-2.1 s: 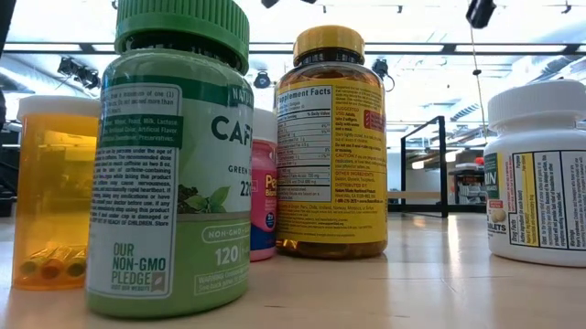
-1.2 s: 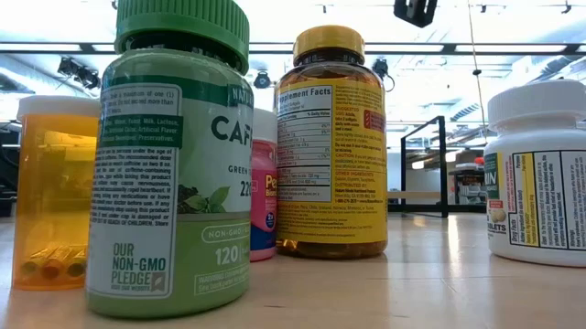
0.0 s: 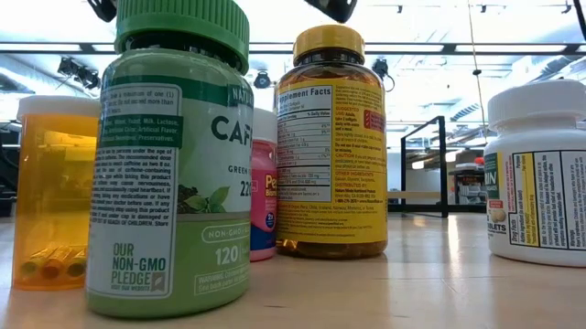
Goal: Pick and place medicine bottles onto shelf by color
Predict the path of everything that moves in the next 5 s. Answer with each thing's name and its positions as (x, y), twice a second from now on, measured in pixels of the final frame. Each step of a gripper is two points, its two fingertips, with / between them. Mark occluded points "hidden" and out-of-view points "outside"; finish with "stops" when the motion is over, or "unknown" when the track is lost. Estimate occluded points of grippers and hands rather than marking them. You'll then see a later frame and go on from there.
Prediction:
yellow fish oil bottle: (331, 143) (331, 143) (331, 143) (353, 142) (317, 35) (363, 90) (368, 120) (373, 150) (375, 156) stops
robot's left gripper: outside (160, 14)/outside stops
robot's right gripper: outside outside/(302, 55) (329, 53)/(299, 89) (339, 45)/(312, 78) outside/(303, 8) (342, 63)/(357, 72) (350, 118)/(368, 120) (355, 131)/(377, 132) (350, 119)/(376, 123) (368, 115)/(368, 119) (367, 116)/(366, 122)

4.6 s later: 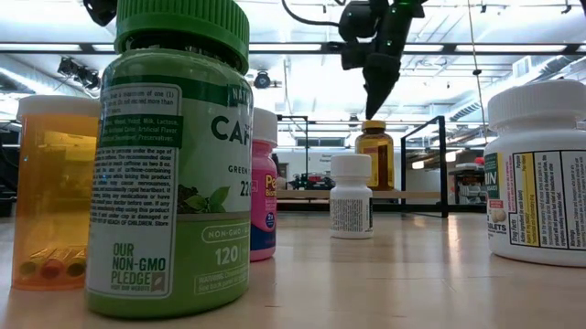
robot's right gripper: (368, 116)/(368, 119) (367, 120)/(366, 126) (371, 131)/(371, 135) (363, 130)/(382, 136) (357, 125)/(380, 132) (369, 114)/(362, 120) (375, 121)/(360, 124) (375, 133)/(365, 135) (363, 131)/(374, 136) (357, 130)/(377, 136) (362, 133)/(387, 136)

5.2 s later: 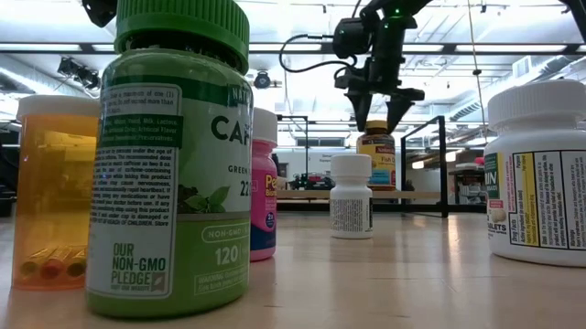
yellow fish oil bottle: (375, 156) (375, 156) (375, 156) (380, 156) (388, 155) stops
robot's left gripper: (155, 14)/outside (155, 14)/outside (156, 14)/outside (155, 15)/outside (155, 15)/outside (155, 15)/outside (160, 16)/outside (166, 17)/outside (160, 21)/outside (155, 25)/(154, 1) (154, 29)/(154, 7)
robot's right gripper: (360, 131)/(387, 134) (355, 104)/(381, 109) (345, 121)/(368, 123) (356, 146)/(375, 143) (368, 150)/(387, 144) (365, 139)/(384, 135) (337, 58)/(351, 68) (290, 0)/(305, 32) (322, 11)/(332, 50) outside/(443, 37) outside/(475, 84)

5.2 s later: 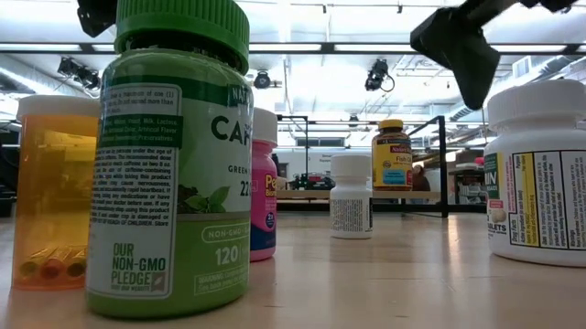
white aspirin bottle with green and yellow label: (541, 174) (541, 174) (537, 174) (521, 159) (472, 117) (397, 77) (337, 50) (339, 73) (359, 133) (375, 162) (376, 165)
robot's left gripper: (154, 30)/(154, 8) (155, 33)/(155, 11) (155, 33)/(155, 12) (155, 33)/(155, 12) (155, 33)/(155, 12) (156, 32)/(155, 11) (170, 27)/(176, 12) (176, 37)/(185, 25) stops
robot's right gripper: outside/(477, 109) outside/(466, 172) outside/(480, 177) (581, 156)/(486, 173) (499, 108)/(433, 133) (394, 43)/(370, 69) (333, 39)/(335, 51) (332, 70)/(341, 75) (351, 129)/(360, 131) (366, 148)/(377, 151) (367, 151)/(379, 153)

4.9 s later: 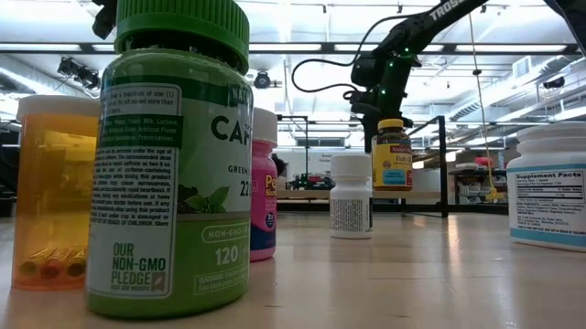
yellow fish oil bottle: (392, 155) (393, 155) (402, 154) (402, 154) (405, 154) (405, 154) (405, 154) (405, 154) (402, 154) (399, 153) (395, 152)
robot's right gripper: (367, 151)/(379, 153) (370, 161)/(382, 163) (372, 162)/(381, 163) (359, 158)/(367, 159) (367, 166)/(371, 166) (365, 166)/(371, 167) (362, 159)/(370, 161) (365, 120)/(371, 127) (381, 92)/(386, 103) (400, 119)/(401, 128) (393, 127)/(394, 132)

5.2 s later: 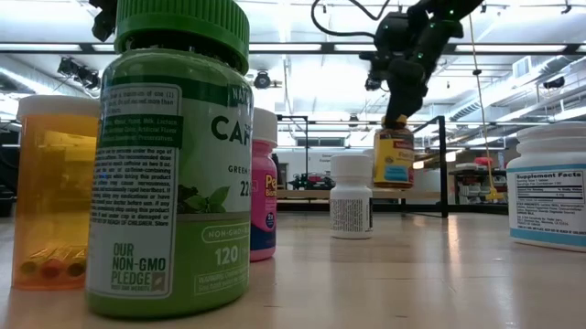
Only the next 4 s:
robot's right gripper: (385, 123)/(387, 130) (375, 120)/(379, 126) (375, 121)/(381, 127) (368, 106)/(377, 116) (357, 52)/(366, 68) (368, 13)/(369, 56) (581, 25)/(507, 98) (581, 98)/(535, 144) (564, 163)/(543, 183)

